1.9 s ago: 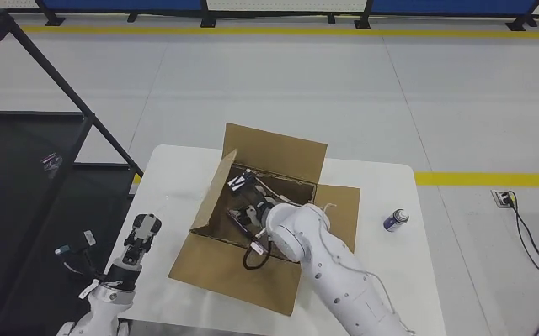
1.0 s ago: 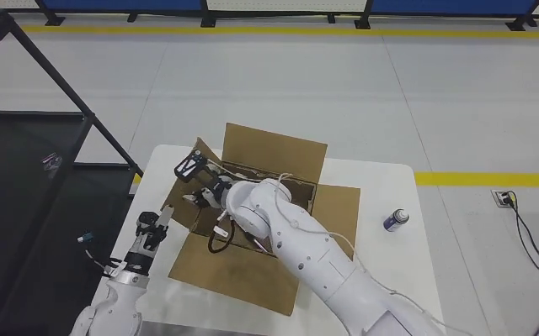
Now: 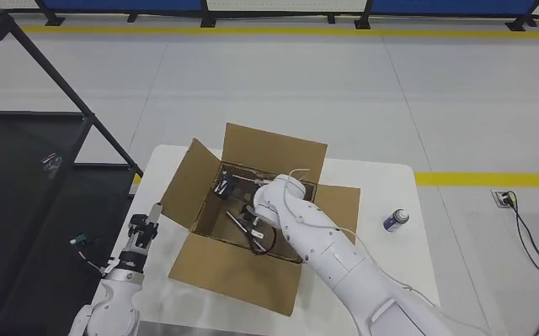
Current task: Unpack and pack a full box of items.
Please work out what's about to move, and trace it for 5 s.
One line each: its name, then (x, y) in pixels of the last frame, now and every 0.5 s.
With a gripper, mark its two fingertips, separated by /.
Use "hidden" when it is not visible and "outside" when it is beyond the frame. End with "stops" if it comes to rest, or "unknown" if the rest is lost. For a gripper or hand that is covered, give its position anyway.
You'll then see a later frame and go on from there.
silver cylindrical machine part: hidden hidden hidden hidden hidden hidden hidden (237, 194) (251, 197) (254, 197) (259, 203)
robot's left gripper: (141, 218)/(159, 204) (144, 217)/(161, 205) (145, 218)/(162, 206) (146, 218)/(163, 206) (145, 218)/(162, 206) (147, 218)/(164, 207) (148, 217)/(166, 206) (148, 218)/(166, 207) (152, 219)/(170, 208) (151, 218)/(169, 207) (146, 218)/(164, 205)
robot's right gripper: (238, 221)/(262, 182) (245, 231)/(250, 186) (243, 236)/(251, 195) (242, 227)/(248, 206) (250, 220)/(253, 213) (246, 212)/(249, 205) (242, 208)/(244, 205) (232, 205)/(234, 202) (249, 213)/(252, 209) (251, 211)/(254, 208) (259, 218)/(262, 215)

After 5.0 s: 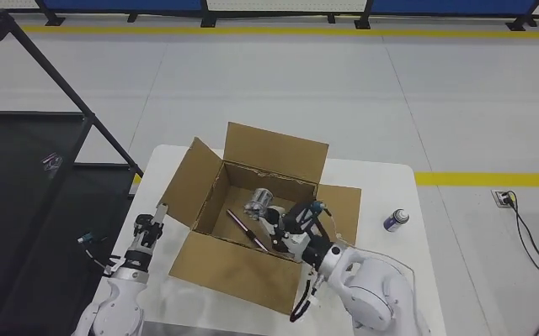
silver cylindrical machine part: (259, 203) (286, 217) (313, 222) (402, 247) (390, 251) (384, 255) stops
robot's left gripper: (146, 218)/(164, 205) (141, 218)/(158, 203) (143, 215)/(159, 200) (148, 212)/(164, 198) (145, 213)/(161, 198) (149, 211)/(165, 198) (154, 222)/(161, 214) (170, 256)/(178, 241) (190, 257)/(190, 252) (194, 262)/(194, 262) (195, 270)/(195, 270)
robot's right gripper: (259, 218)/(262, 215) (285, 234)/(288, 230) (314, 235)/(316, 232) (407, 256)/(406, 255) (392, 255)/(392, 257) (391, 254)/(389, 264) (415, 246)/(410, 263) (424, 240)/(419, 251) (424, 239)/(419, 251) (390, 228)/(395, 237) (381, 229)/(387, 237)

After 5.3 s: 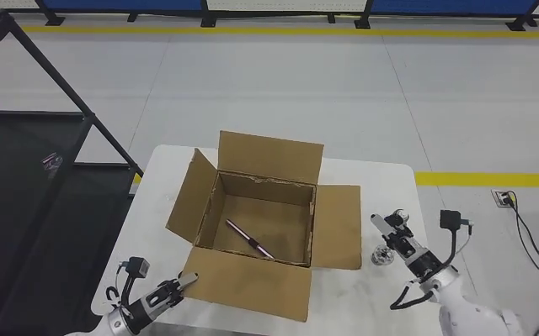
metal rod: (250, 239) (251, 241) (251, 241) (251, 241) (251, 241) (251, 241) (251, 241) (251, 241) (251, 241) (251, 237) (249, 225)
robot's left gripper: (198, 274)/(198, 274) (198, 277)/(197, 275) (187, 279)/(176, 265) (168, 269)/(149, 255) (154, 265)/(130, 248) (154, 265)/(130, 248) (148, 261)/(123, 242) (151, 259)/(127, 238) (148, 261)/(122, 241) (141, 260)/(113, 241) (144, 258)/(117, 238)
robot's right gripper: (372, 217)/(387, 219) (316, 198)/(352, 194) (316, 197)/(352, 194) (248, 197)/(294, 167) (223, 217)/(261, 185) (226, 223)/(262, 190) (228, 246)/(260, 214) (234, 252)/(258, 223) (245, 249)/(257, 236) (253, 243)/(254, 242) (249, 225)/(249, 224)

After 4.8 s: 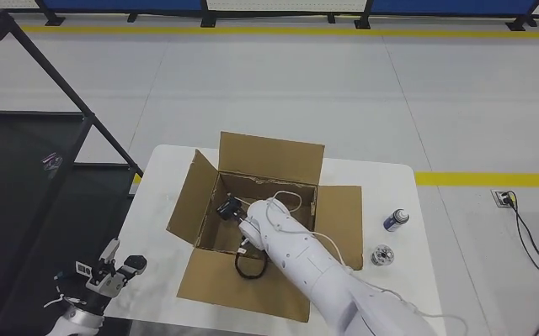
metal rod: (250, 230) (247, 218) (253, 218) (320, 234) (386, 249) (410, 259) (412, 257) (411, 259) stops
robot's left gripper: (142, 259)/(114, 240) (149, 256)/(123, 237) (164, 257)/(143, 238) (168, 260)/(147, 243) (165, 257)/(145, 240) (153, 255)/(124, 241) (153, 255)/(124, 241) (153, 255)/(124, 241) (153, 255)/(124, 241) (153, 255)/(124, 241) (166, 253)/(141, 243)
robot's right gripper: (251, 232)/(251, 232) (245, 220)/(246, 219) (256, 219)/(257, 218) (314, 191)/(316, 190) (404, 238)/(405, 238) (407, 255)/(408, 255) (409, 253)/(410, 253) (405, 255)/(414, 257) (407, 246)/(427, 252) (389, 239)/(431, 242) (349, 242)/(383, 238)

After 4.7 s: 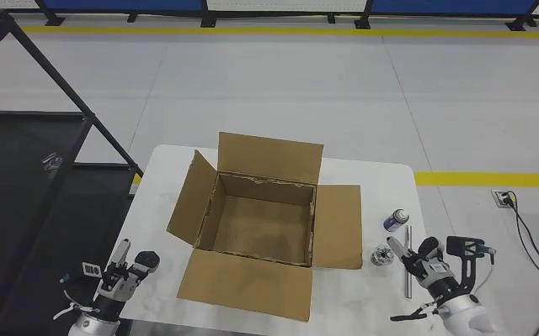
metal rod: (409, 261) (409, 261) (409, 261) (409, 261) (409, 261) (409, 261) (409, 261) (409, 261) (409, 261) (410, 261) (418, 247)
robot's left gripper: (153, 255)/(124, 241) (172, 255)/(148, 246) stops
robot's right gripper: (385, 240)/(426, 241) (341, 233)/(372, 234) (319, 226)/(352, 225) (355, 226)/(394, 226) (400, 253)/(452, 261) (397, 255)/(448, 261) (396, 251)/(445, 257) (401, 255)/(426, 257) (401, 257)/(423, 259) (401, 257)/(417, 259) (415, 248)/(416, 248)

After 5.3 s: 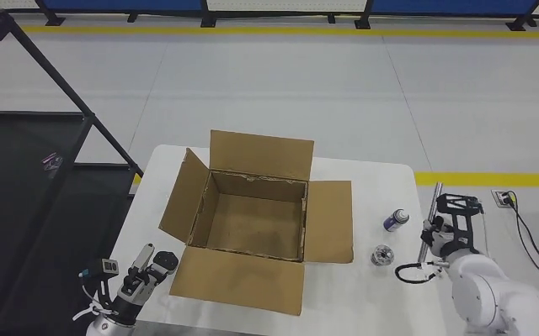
metal rod: (430, 225) (319, 203) (267, 196) (256, 199) (252, 208) (255, 221) (256, 226) stops
robot's right gripper: (427, 221)/(429, 221) (321, 195)/(322, 195) (265, 194)/(267, 193) (256, 196)/(257, 195) (245, 219)/(246, 218) (244, 227)/(257, 215) (235, 220)/(256, 201) (240, 218)/(273, 191) (345, 238)/(407, 234) (362, 256)/(411, 263) (363, 251)/(398, 257)

